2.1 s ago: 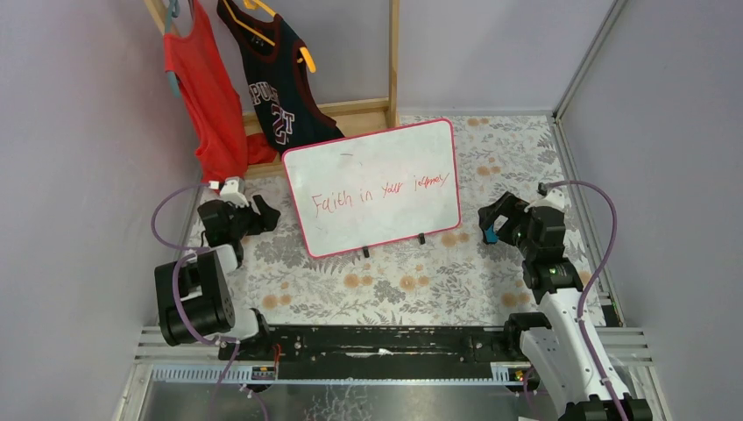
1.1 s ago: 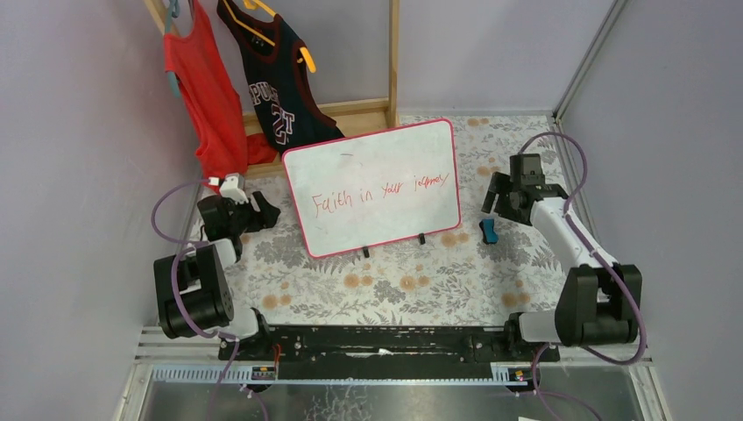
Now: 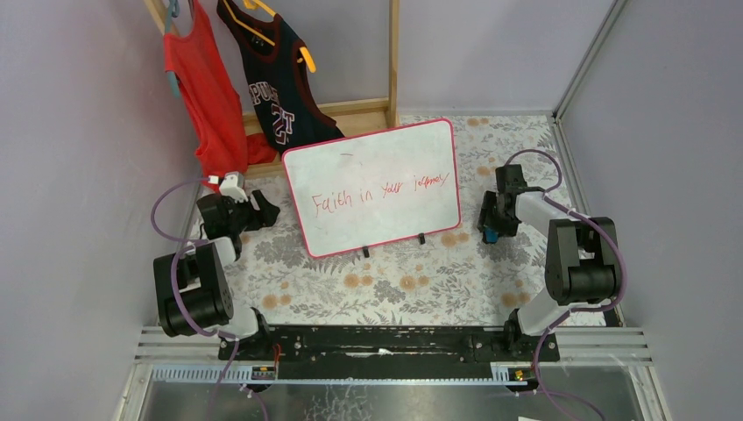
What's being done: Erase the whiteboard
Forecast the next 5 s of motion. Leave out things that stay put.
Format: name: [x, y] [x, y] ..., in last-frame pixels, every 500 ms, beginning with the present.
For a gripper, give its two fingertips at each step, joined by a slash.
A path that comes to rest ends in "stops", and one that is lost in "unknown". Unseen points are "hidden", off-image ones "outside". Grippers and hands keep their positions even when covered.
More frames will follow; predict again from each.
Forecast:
blue eraser: [489, 231] [489, 231] [490, 232] [486, 234] [468, 239] [463, 244] [459, 244] [458, 244] [458, 242] stops
robot's left gripper: [262, 210]/[280, 209] [262, 210]/[280, 209] [263, 211]/[281, 209] [263, 211]/[281, 209] [267, 210]/[285, 210] [268, 180]/[285, 185] [277, 172]/[290, 178] [278, 167]/[290, 174] [282, 153]/[287, 160] [287, 153]/[289, 159] [289, 158]/[290, 162]
robot's right gripper: [481, 230]/[498, 236] [481, 229]/[498, 234] [487, 230]/[492, 231] [489, 230]/[489, 230] [470, 239]/[470, 239] [461, 244]/[461, 244] [459, 245]/[460, 245] [459, 244]/[460, 244] [458, 244]/[458, 244] [456, 238]/[456, 238] [456, 238]/[456, 238]

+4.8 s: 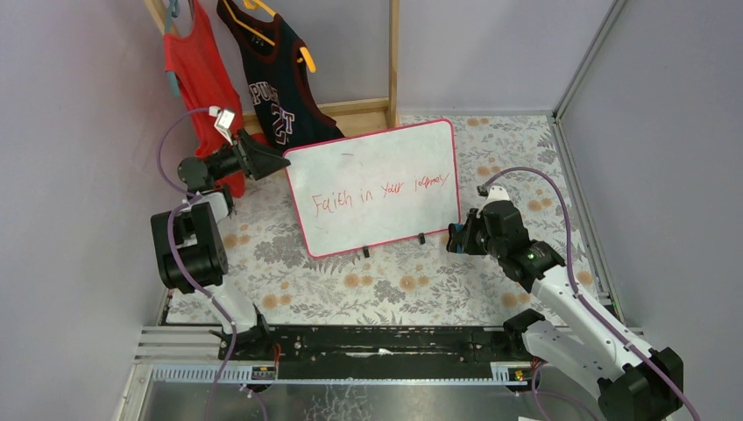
blue eraser: [455, 238] [455, 238] [455, 238] [454, 236] [454, 236] [454, 236] [453, 229] [452, 204] [453, 183] [442, 177] [429, 172]
robot's left gripper: [288, 155]/[290, 160] [291, 157]/[292, 161] [302, 161]/[303, 164] [305, 163]/[305, 165] [306, 165]/[306, 166] stops
robot's right gripper: [456, 238]/[456, 238] [456, 238]/[456, 238] [455, 238]/[455, 238] [455, 236]/[455, 236] [455, 236]/[455, 236] [455, 236]/[455, 236] [453, 230]/[453, 230] [447, 198]/[447, 198] [457, 179]/[457, 179] [443, 175]/[443, 175] [430, 172]/[430, 172]

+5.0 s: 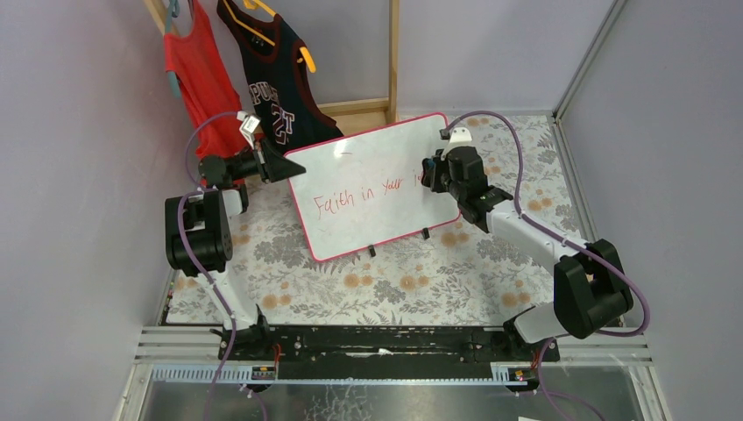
blue eraser: [428, 172] [447, 177] [438, 180] [431, 185] hidden [404, 188] hidden hidden [407, 187] hidden [412, 195]
robot's right gripper: [430, 172]/[430, 172] [453, 172]/[453, 172] [438, 180]/[438, 180] [434, 185]/[434, 185] [455, 187]/[455, 187] [408, 189]/[408, 189] [408, 186]/[408, 186] [445, 171]/[445, 171] [411, 186]/[411, 186] [442, 181]/[442, 181] [429, 189]/[429, 189]

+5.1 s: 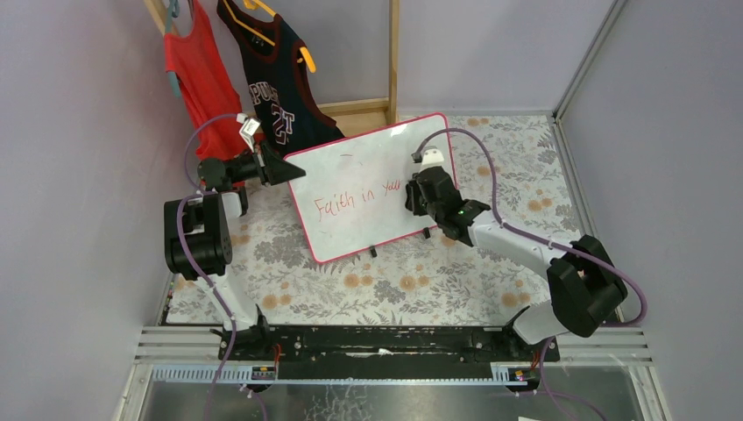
blue eraser: [412, 195] [411, 194] hidden hidden [376, 193] hidden hidden hidden hidden hidden hidden
robot's right gripper: [414, 197]/[414, 197] [414, 196]/[414, 196] [437, 179]/[437, 179] [395, 186]/[395, 186] [379, 192]/[379, 192] [425, 185]/[425, 185] [392, 203]/[392, 203] [398, 197]/[398, 197] [419, 185]/[419, 185] [384, 196]/[384, 196] [415, 186]/[415, 186]

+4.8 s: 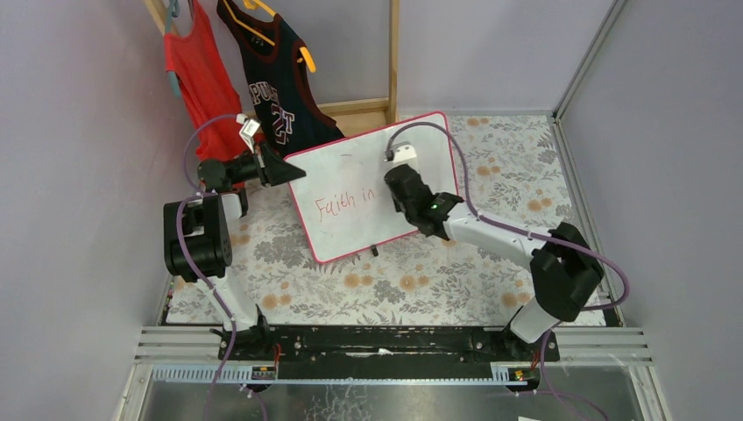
robot's right gripper: [403, 191]/[403, 191] [391, 189]/[391, 189] [362, 197]/[362, 197] [411, 188]/[411, 188] [375, 204]/[375, 204] [367, 211]/[367, 211] [402, 206]/[402, 206] [339, 217]/[339, 217] [352, 211]/[352, 211] [365, 190]/[365, 190] [315, 223]/[315, 223]

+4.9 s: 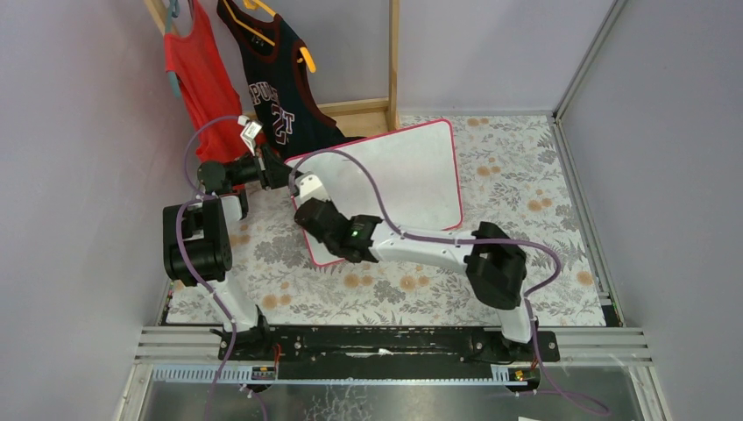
robot's right gripper: [320, 218]/[320, 218] [345, 208]/[345, 208] [363, 196]/[363, 196] [315, 213]/[315, 213] [368, 207]/[368, 207] [339, 218]/[339, 218] [325, 230]/[325, 230] [374, 207]/[374, 207] [320, 230]/[320, 230] [358, 221]/[358, 221] [345, 222]/[345, 222]

